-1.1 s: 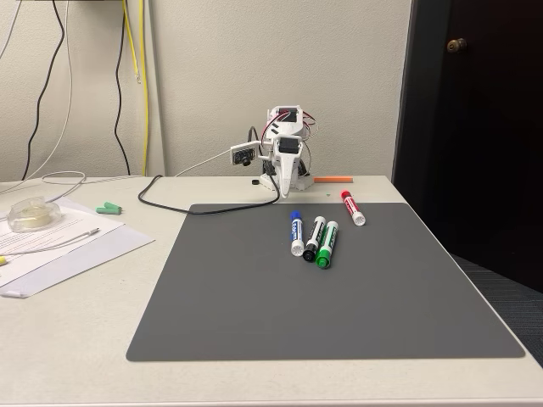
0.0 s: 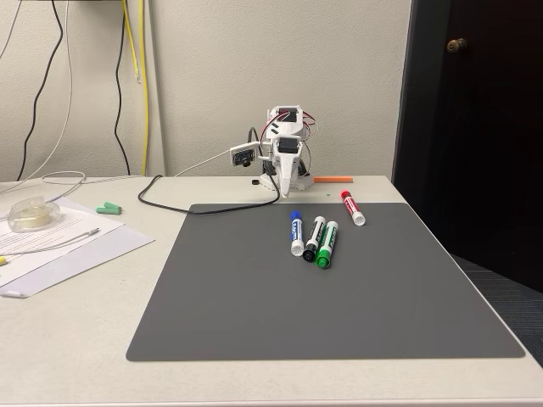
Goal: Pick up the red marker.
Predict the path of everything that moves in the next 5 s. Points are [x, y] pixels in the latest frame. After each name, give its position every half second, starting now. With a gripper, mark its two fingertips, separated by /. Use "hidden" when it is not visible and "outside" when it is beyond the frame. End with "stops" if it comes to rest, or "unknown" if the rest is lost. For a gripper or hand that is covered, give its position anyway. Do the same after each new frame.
red marker: [353, 208] [353, 208] [353, 208] [353, 208] [353, 208] [353, 208] [353, 208] [353, 208] [349, 208] [348, 208] [339, 208]
white robot gripper: [285, 197]/[285, 195] [285, 197]/[285, 195] [283, 191]/[283, 189] [290, 182]/[292, 180] [302, 181]/[305, 179] [316, 189]/[324, 187] [332, 199]/[346, 198] [328, 201]/[355, 198] [330, 211]/[359, 207] [331, 213]/[356, 210] [332, 214]/[345, 212]

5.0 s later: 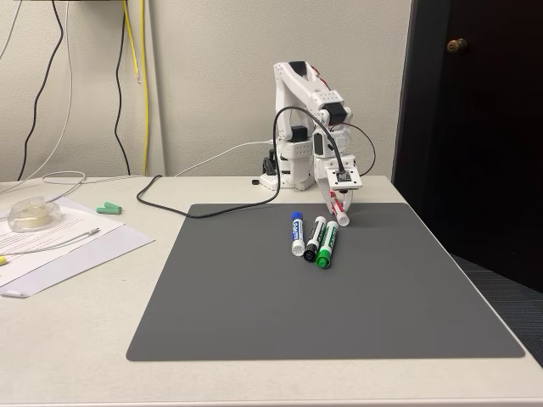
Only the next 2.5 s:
red marker: [339, 208] [319, 168] [300, 128] [296, 120] [291, 111] [288, 106]
white robot gripper: [332, 214]/[345, 212] [313, 175]/[322, 167] [295, 136]/[299, 123] [290, 127]/[292, 114] [285, 117]/[286, 105] [283, 112]/[283, 99]

